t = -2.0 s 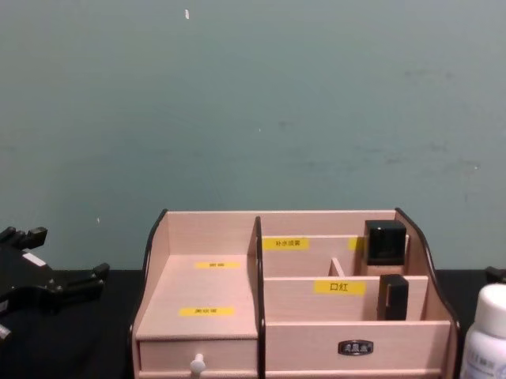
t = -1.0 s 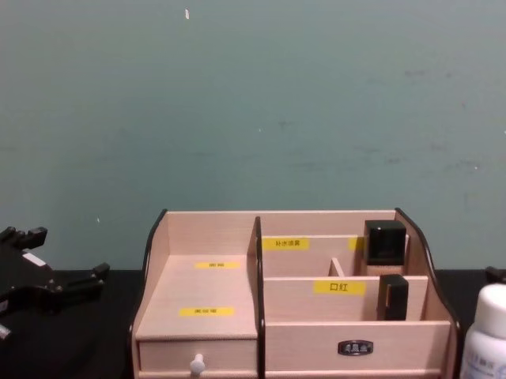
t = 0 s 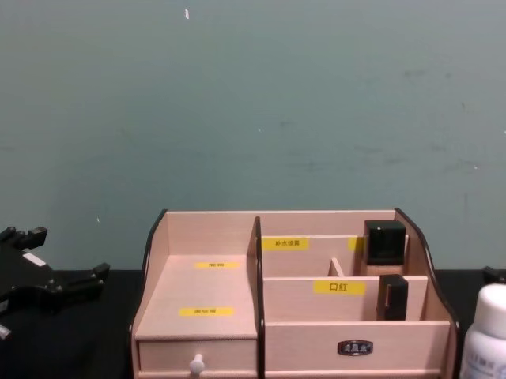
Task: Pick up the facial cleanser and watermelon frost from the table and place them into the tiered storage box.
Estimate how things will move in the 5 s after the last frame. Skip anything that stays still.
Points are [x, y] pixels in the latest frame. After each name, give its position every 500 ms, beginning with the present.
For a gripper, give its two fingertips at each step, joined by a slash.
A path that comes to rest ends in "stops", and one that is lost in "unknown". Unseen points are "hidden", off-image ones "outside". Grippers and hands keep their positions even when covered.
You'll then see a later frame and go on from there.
robot's right gripper: [493, 275]/outside outside outside outside outside [504, 362]/outside [484, 372]/outside [462, 367]/outside [453, 364]/outside [457, 362]/[504, 336] [465, 357]/[498, 339]

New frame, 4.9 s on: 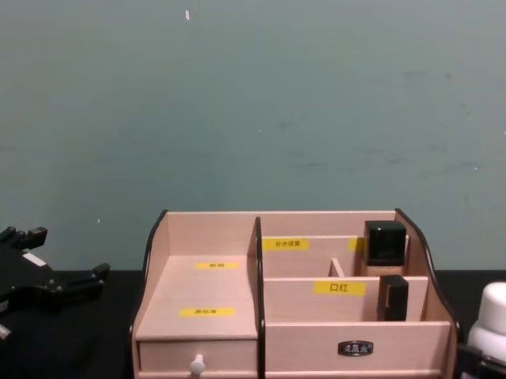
white spray bottle: [489, 366] [491, 361] [469, 300] [406, 249] [358, 212] [335, 195] [322, 188] [311, 199] [308, 216] [307, 230] [306, 239]
robot's right gripper: [465, 357]/[498, 339] [468, 353]/[501, 335] [441, 286]/[472, 266] [375, 219]/[407, 201] [324, 193]/[356, 178] [306, 174]/[337, 160] [298, 170]/[328, 158] [285, 180]/[315, 168] [282, 197]/[311, 185] [281, 218]/[310, 205] [280, 226]/[309, 214]

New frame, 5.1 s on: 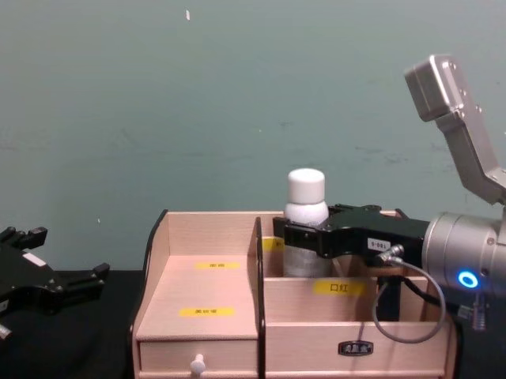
robot's right gripper: [280, 226]/[309, 214] [272, 231]/[320, 210] [278, 193]/[327, 174] [304, 158]/[354, 140] [335, 215]/[388, 189] [412, 340]/[465, 292] outside outside outside outside outside

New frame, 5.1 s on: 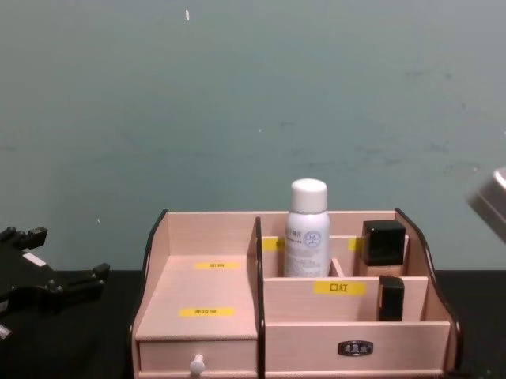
cream jar with blue lid: hidden hidden hidden hidden hidden [323, 337] [255, 285] [222, 266] [209, 259] [209, 270] [211, 274]
robot's right gripper: outside outside outside outside outside [304, 322]/[344, 290] [232, 276]/[273, 247] [201, 251]/[241, 227] [189, 248]/[228, 226] [188, 261]/[226, 238] [192, 262]/[230, 240]

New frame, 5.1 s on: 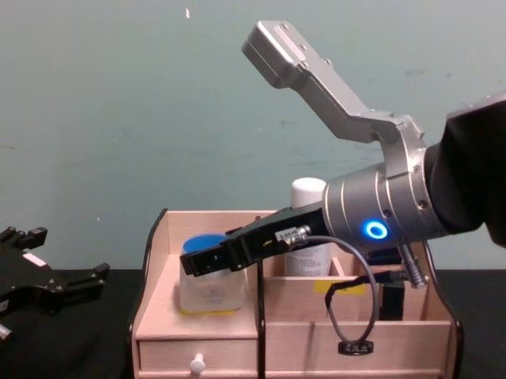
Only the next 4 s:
robot's right gripper: [191, 263]/[231, 239] [183, 258]/[237, 227] [203, 183]/[261, 154] [343, 124]/[410, 103] [450, 164]/outside [454, 224]/outside [453, 218]/outside stops

